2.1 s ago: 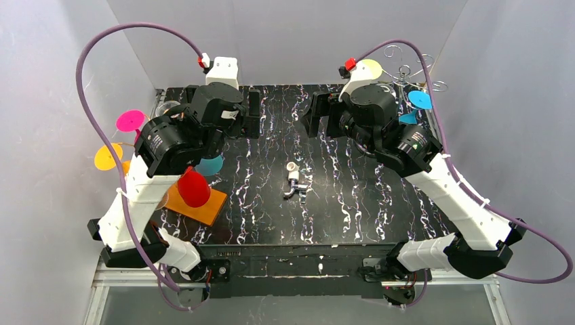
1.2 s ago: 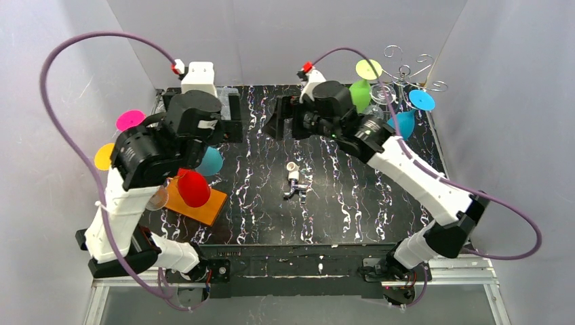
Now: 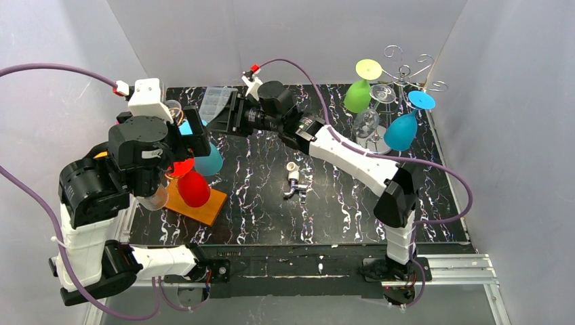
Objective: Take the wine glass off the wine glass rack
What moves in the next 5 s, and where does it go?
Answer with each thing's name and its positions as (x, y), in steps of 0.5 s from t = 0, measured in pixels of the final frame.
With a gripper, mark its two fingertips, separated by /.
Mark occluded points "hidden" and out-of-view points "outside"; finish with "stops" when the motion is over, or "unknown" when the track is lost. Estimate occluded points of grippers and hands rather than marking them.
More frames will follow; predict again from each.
teal wine glass: (203, 149) (203, 149) (203, 146) (203, 140) (203, 142) (205, 146) (205, 147) (204, 150) (200, 146) (196, 139) (195, 132)
robot's right gripper: (206, 127)/(216, 129) (201, 125)/(208, 127) (201, 126)/(204, 128) (201, 124)/(201, 124) (204, 126)/(204, 127) (207, 123)/(207, 123) (209, 128)/(209, 129) (205, 133)/(206, 133) (195, 127)/(196, 128) (191, 128)/(191, 129) (193, 116)/(193, 116)

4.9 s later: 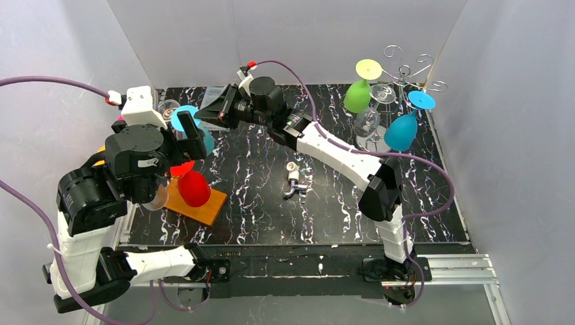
teal wine glass: (193, 133) (207, 128) (245, 110) (276, 98) (278, 99) (282, 94) (286, 87) (290, 80) (294, 72) (298, 62) (302, 62)
robot's left gripper: (165, 133)/(203, 130) (170, 132)/(208, 129) (216, 110)/(242, 108) (250, 93)/(265, 87) (266, 96)/(274, 89) (276, 87)/(277, 86) (279, 80)/(279, 80) (276, 58)/(276, 58) (275, 43)/(275, 43) (274, 36)/(274, 36) (277, 33)/(277, 33)
robot's right gripper: (195, 115)/(196, 115) (209, 108)/(209, 109) (258, 89)/(258, 90) (288, 82)/(288, 82) (291, 84)/(291, 85) (292, 82)/(292, 83) (296, 71)/(303, 87) (320, 79)/(327, 90) (314, 87)/(320, 94) (313, 83)/(315, 88) (318, 75)/(314, 74)

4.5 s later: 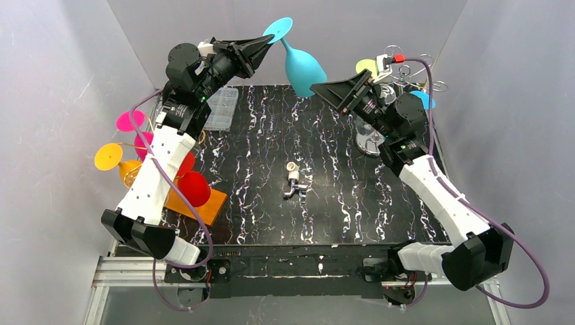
teal wine glass: (298, 62) (302, 62) (306, 61) (303, 74) (280, 120) (269, 150) (273, 152) (273, 152) (270, 153) (265, 155) (262, 155)
robot's left gripper: (274, 36)/(274, 36) (275, 33)/(275, 33) (277, 44)/(271, 32) (276, 78)/(272, 46) (249, 98)/(264, 82) (178, 124)/(204, 120) (164, 133)/(195, 128) (160, 134)/(192, 128) (161, 135)/(193, 129) (163, 136)/(195, 130) (168, 139)/(200, 132)
robot's right gripper: (313, 84)/(317, 90) (318, 75)/(313, 76) (318, 74)/(318, 73) (319, 64)/(319, 64) (291, 86)/(292, 86) (254, 142)/(254, 141) (266, 156)/(267, 156) (267, 159)/(267, 159) (260, 159)/(271, 155) (254, 157)/(272, 151) (249, 152)/(270, 145)

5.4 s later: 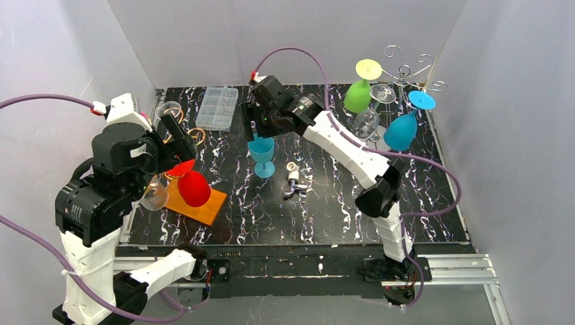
robot's left gripper: (159, 147)/(193, 137) (149, 152)/(183, 140) (145, 153)/(178, 140) (144, 154)/(177, 141) (144, 154)/(177, 141) (143, 155)/(176, 142) (143, 156)/(176, 143) (142, 157)/(175, 143) (144, 156)/(176, 143) (147, 156)/(179, 143) (151, 155)/(182, 142)
robot's right gripper: (245, 138)/(269, 132) (240, 132)/(256, 135) (202, 159)/(211, 162) (195, 164)/(203, 167) (190, 163)/(198, 166) (186, 161)/(191, 164) (187, 162)/(188, 163) (186, 162)/(187, 162) (188, 159)/(189, 159) (187, 165)/(188, 165) (188, 171)/(188, 171)

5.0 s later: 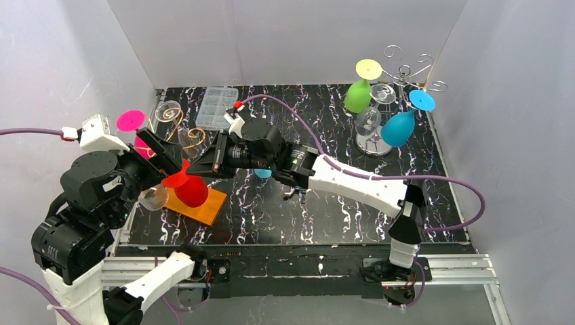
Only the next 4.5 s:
red wine glass: (186, 183) (185, 183) (182, 182) (181, 180) (182, 176) (186, 167) (193, 165) (210, 161) (249, 133) (275, 111)
robot's left gripper: (150, 156)/(181, 143) (151, 154)/(182, 141) (150, 156)/(181, 142) (149, 156)/(180, 142) (149, 156)/(180, 142) (149, 153)/(180, 140) (155, 151)/(186, 139) (175, 144)/(205, 134) (216, 121)/(239, 113) (258, 106)/(270, 98)
robot's right gripper: (187, 171)/(188, 171) (186, 171)/(186, 171) (181, 171)/(181, 171) (177, 168)/(178, 168) (181, 162)/(181, 162) (185, 154)/(185, 154) (194, 153)/(195, 153) (215, 149)/(215, 149) (270, 113)/(270, 114) (292, 95)/(292, 96)

